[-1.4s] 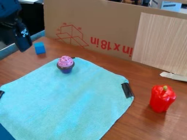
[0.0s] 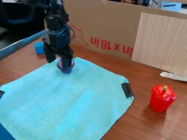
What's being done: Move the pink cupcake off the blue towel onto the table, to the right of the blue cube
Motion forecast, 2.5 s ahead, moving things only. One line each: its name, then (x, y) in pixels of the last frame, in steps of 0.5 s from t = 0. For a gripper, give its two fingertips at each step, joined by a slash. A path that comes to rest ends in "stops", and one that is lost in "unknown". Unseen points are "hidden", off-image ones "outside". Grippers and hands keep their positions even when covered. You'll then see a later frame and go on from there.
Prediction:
pink toy cupcake: (66, 65) (63, 62) (61, 60) (57, 44) (56, 40) (59, 45)
black robot gripper: (51, 62)/(67, 70) (54, 60)/(67, 66) (52, 58)/(66, 63) (47, 43)/(62, 46) (47, 39)/(61, 41) (50, 45)/(64, 46)

